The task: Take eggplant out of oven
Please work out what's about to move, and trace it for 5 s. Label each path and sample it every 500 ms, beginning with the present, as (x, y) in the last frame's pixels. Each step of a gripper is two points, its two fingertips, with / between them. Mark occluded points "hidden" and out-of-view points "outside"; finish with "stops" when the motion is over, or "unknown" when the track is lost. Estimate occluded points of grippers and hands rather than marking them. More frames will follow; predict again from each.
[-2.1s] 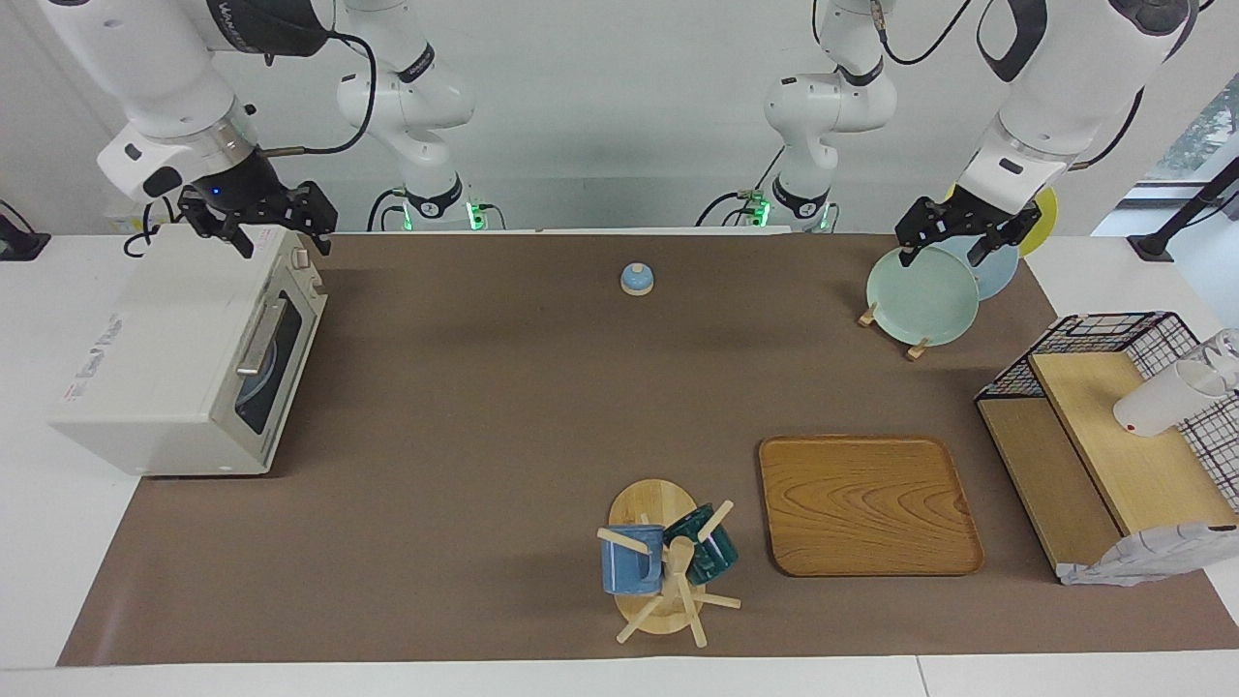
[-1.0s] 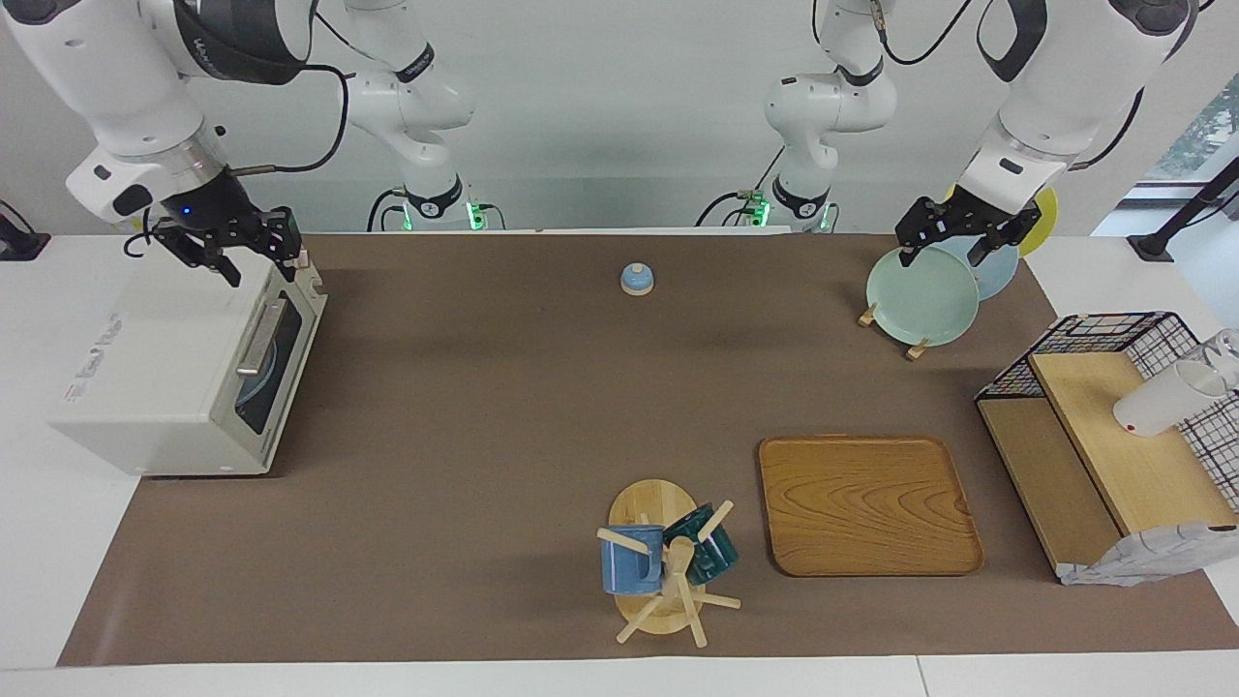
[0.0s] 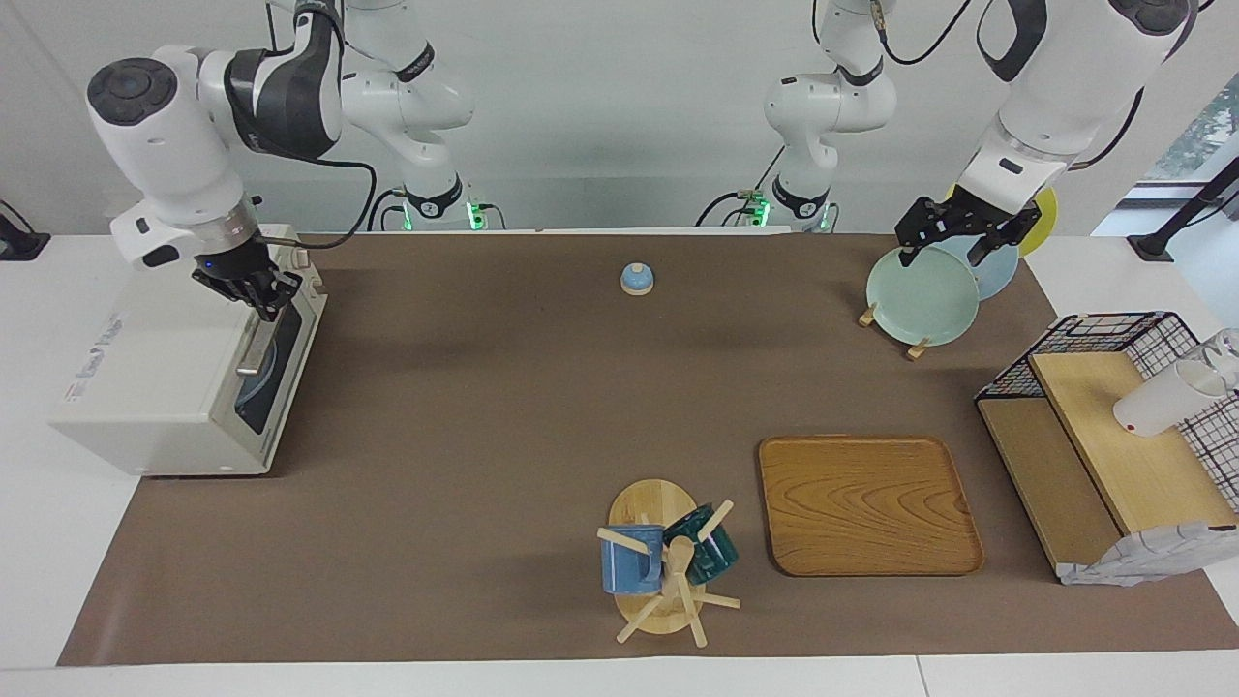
oven door with glass window: (279, 360) (279, 360) (289, 360) (324, 378) (335, 391) stops
light blue plate: (273, 372) (273, 372) (273, 372) (273, 372) (273, 372) (273, 372) (273, 372) (287, 376) (359, 372) (513, 341) (635, 359)
dark purple eggplant: hidden hidden hidden (246, 364) (257, 368) (257, 368) (257, 368) (269, 375) (339, 372) (493, 343) (616, 359)
robot's right gripper: (274, 326)/(275, 326) (264, 332)/(264, 332) (326, 350)/(326, 350) (382, 386)/(382, 386) (401, 396)/(402, 396) (348, 373)/(382, 373) (316, 375)/(349, 373) (333, 374)/(336, 374) (399, 355)/(401, 355) (566, 331)/(568, 331) (688, 350)/(690, 350)

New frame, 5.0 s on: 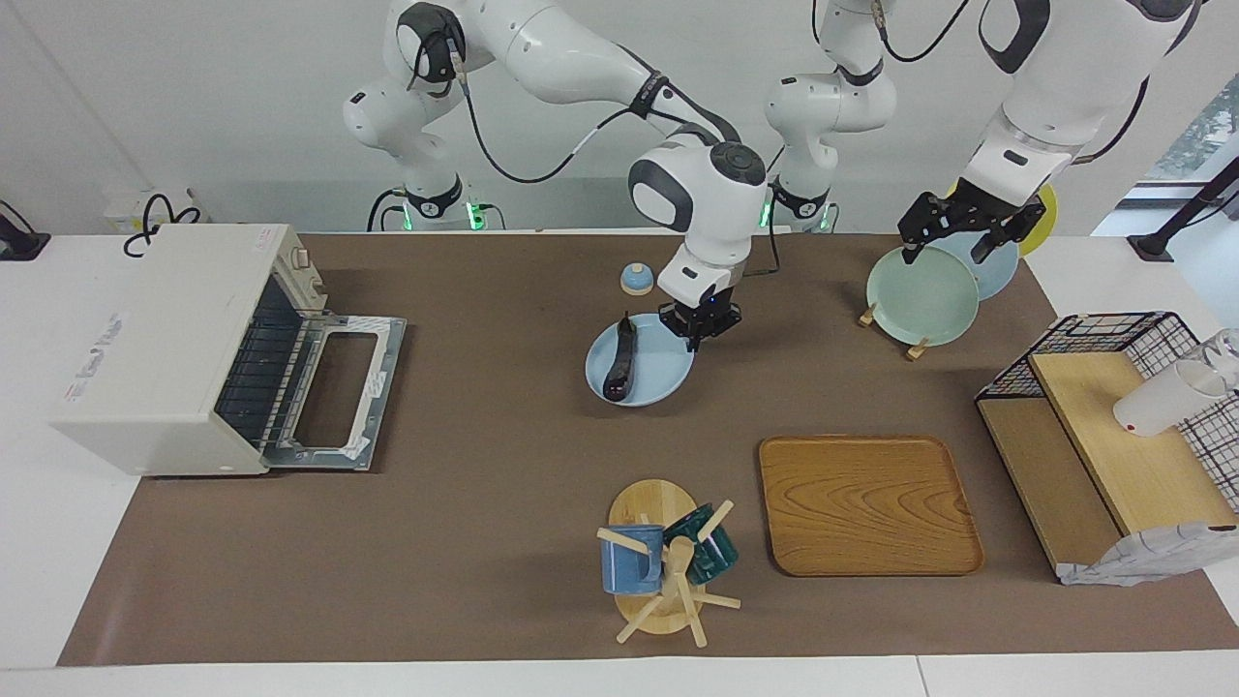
oven door with glass window: (335, 391) (335, 391) (335, 391) (335, 391) (335, 391) (335, 391) (334, 390) (318, 376) (289, 360) (280, 360) (279, 360)
dark purple eggplant: (621, 360) (625, 368) (627, 374) (627, 374) (627, 374) (627, 374) (627, 374) (629, 375) (660, 385) (754, 416) (851, 464)
robot's left gripper: (912, 258)/(977, 256) (915, 260)/(980, 258) (915, 269)/(981, 268) (757, 316)/(818, 315) (622, 370)/(675, 371) (608, 378)/(660, 380) (605, 380)/(654, 383) (619, 387)/(643, 388) (639, 393)/(657, 393) (764, 418)/(784, 416) (849, 471)/(870, 470)
robot's right gripper: (689, 351)/(691, 351) (692, 364)/(696, 364) (612, 373)/(650, 370) (479, 396)/(480, 396) (409, 410)/(409, 410) (399, 407)/(399, 407) (390, 407)/(391, 407) (364, 382)/(365, 382) (295, 353)/(296, 353) (267, 331)/(268, 331) (273, 289)/(278, 288)

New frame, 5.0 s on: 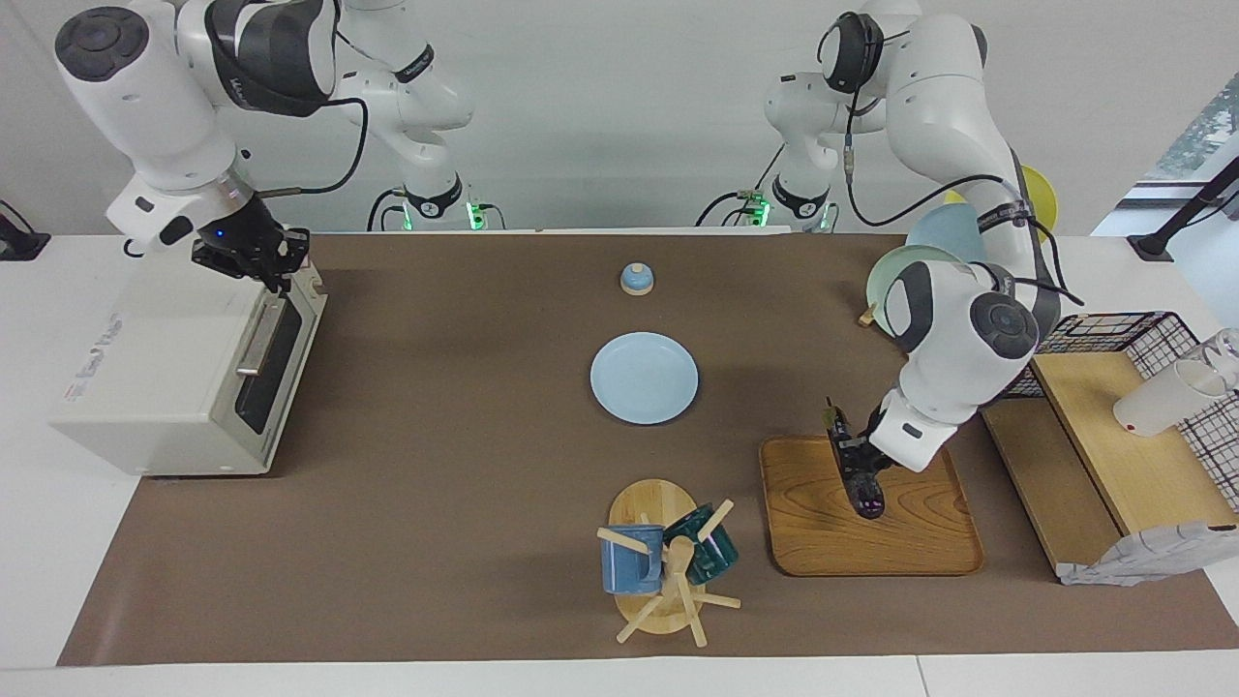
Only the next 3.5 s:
dark purple eggplant: (856, 467) (865, 488) (858, 496) stops
robot's left gripper: (850, 474)/(870, 472) (860, 497)/(880, 496) (852, 494)/(902, 492) (908, 411)/(970, 409) (934, 282)/(999, 279) (912, 280)/(973, 276) (912, 266)/(973, 262) (905, 264)/(968, 261)
robot's right gripper: (275, 288)/(282, 287) (251, 286)/(313, 278) (262, 283)/(333, 276) stops

